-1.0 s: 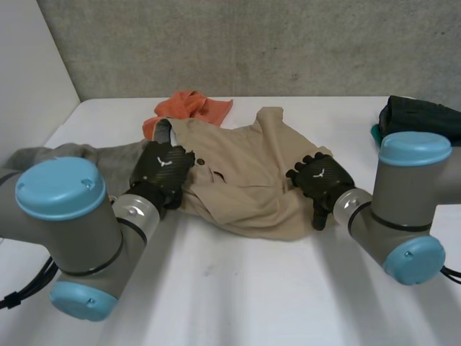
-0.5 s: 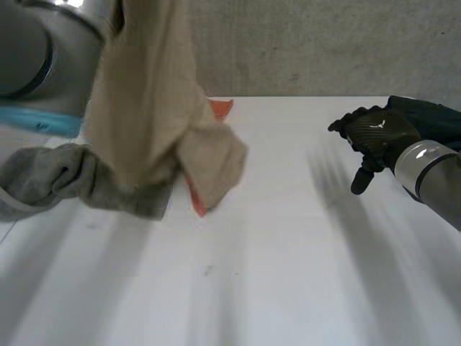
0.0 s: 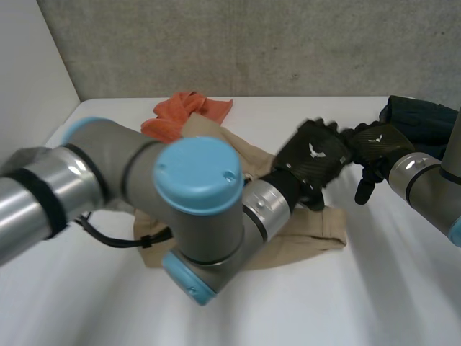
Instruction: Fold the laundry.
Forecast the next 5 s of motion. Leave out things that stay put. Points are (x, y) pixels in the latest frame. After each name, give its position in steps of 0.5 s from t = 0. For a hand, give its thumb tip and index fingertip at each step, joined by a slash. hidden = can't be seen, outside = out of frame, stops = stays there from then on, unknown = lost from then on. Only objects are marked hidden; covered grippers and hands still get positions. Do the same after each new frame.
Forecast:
beige shorts: (235, 206) (233, 208) (233, 207) (237, 185) (277, 108) (325, 153) (289, 138) (225, 108) (253, 172) (262, 201) (261, 201)
left robot hand: (317, 206)/(339, 133) (187, 241)/(211, 184) (184, 252)/(204, 209) (179, 195)/(196, 158) outside outside (215, 122)/(225, 72) (159, 28)/(174, 15) (193, 88)/(207, 38) (195, 160)/(216, 99) (203, 299)/(230, 251)
right robot hand: (360, 202)/(339, 139) (348, 247)/(304, 207) (348, 251)/(303, 218) (348, 204)/(318, 177) (368, 82)/(357, 58) (334, 69)/(323, 44) (318, 63)/(311, 33) (364, 57)/(365, 21) (354, 108)/(350, 60) (343, 187)/(319, 140) (328, 273)/(301, 230)

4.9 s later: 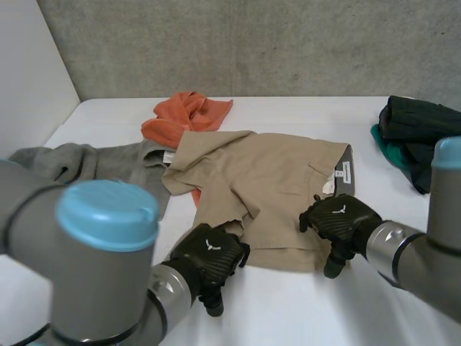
beige shorts: (262, 203) (258, 197) (258, 190) (261, 129) (266, 91) (272, 150) (278, 208) (281, 254) (277, 250) (273, 247) (270, 247)
left robot hand: (215, 312)/(243, 263) (158, 244)/(178, 201) (169, 222)/(187, 196) outside outside outside outside (198, 238)/(238, 181) (199, 205)/(220, 170) (179, 196)/(197, 156) (165, 230)/(187, 186)
right robot hand: (331, 274)/(303, 228) (318, 270)/(296, 236) (330, 249)/(310, 214) (354, 119)/(340, 95) (374, 32)/(364, 17) (378, 120)/(360, 103) (382, 208)/(356, 188) (383, 277)/(350, 256) (370, 271)/(338, 250) (364, 269)/(330, 245) (368, 275)/(332, 250)

